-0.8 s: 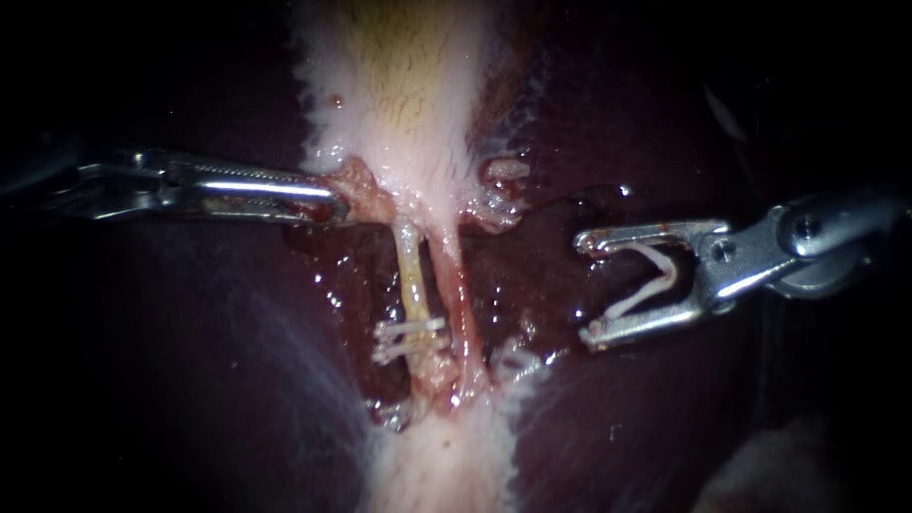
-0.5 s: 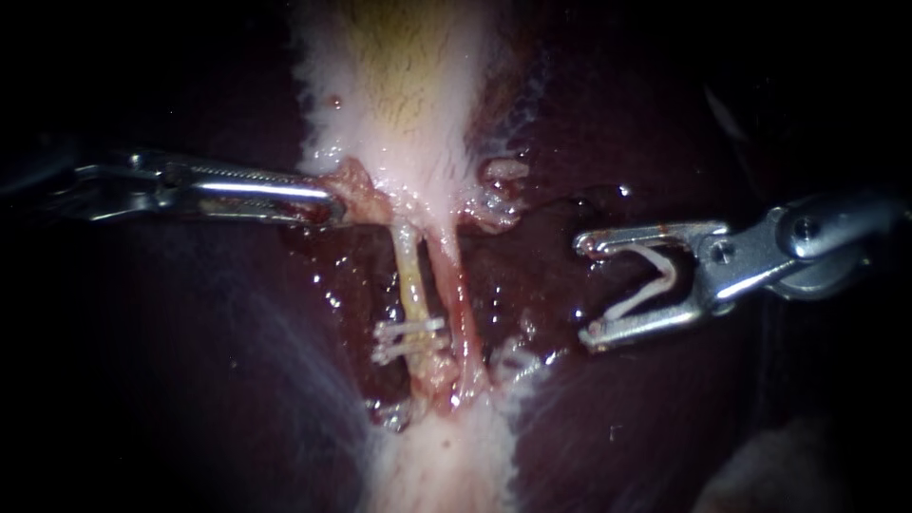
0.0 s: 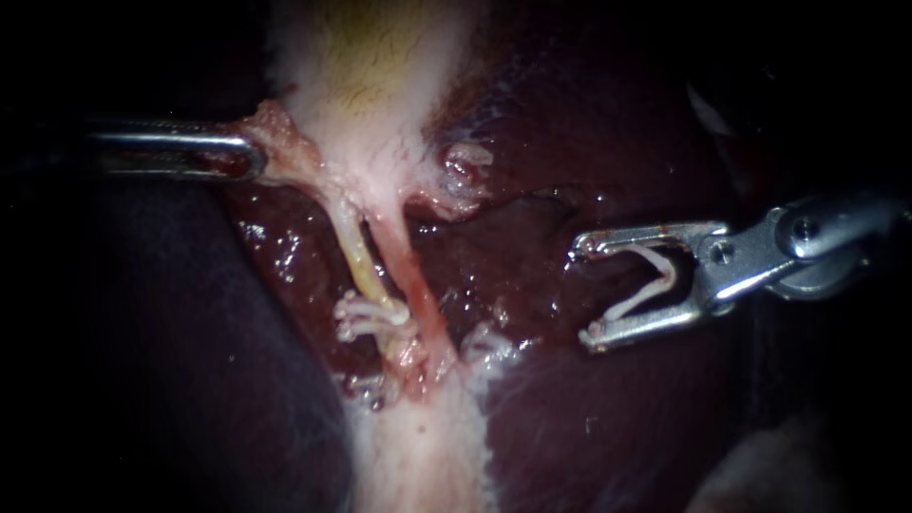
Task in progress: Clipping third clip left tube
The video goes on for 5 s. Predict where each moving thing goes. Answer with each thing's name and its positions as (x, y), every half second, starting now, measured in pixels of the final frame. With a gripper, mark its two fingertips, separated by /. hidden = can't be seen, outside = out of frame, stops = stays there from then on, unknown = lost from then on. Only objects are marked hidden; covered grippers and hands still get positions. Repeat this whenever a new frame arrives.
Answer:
white surgical clip: (641, 286) (587, 283) (513, 282) (450, 282) (423, 274) (393, 267) (373, 277) (356, 289) (342, 293) (338, 291) (333, 283)
yellowish duct: (368, 276) (371, 281) (374, 283) (375, 284) (370, 284) (367, 282) (362, 285) (358, 288) stops
left gripper: (264, 150)/(258, 170) (272, 163)/(267, 183) (278, 169)/(273, 189) (281, 172)/(275, 191) stops
right gripper: (574, 245)/(580, 341) (524, 240)/(525, 334) (457, 241)/(449, 333) (405, 247)/(383, 333) (386, 242)/(357, 323) (362, 239)/(338, 314) (339, 251)/(317, 325) (316, 266)/(296, 341) (302, 266)/(278, 345) (295, 265)/(274, 339) (280, 266)/(267, 317)

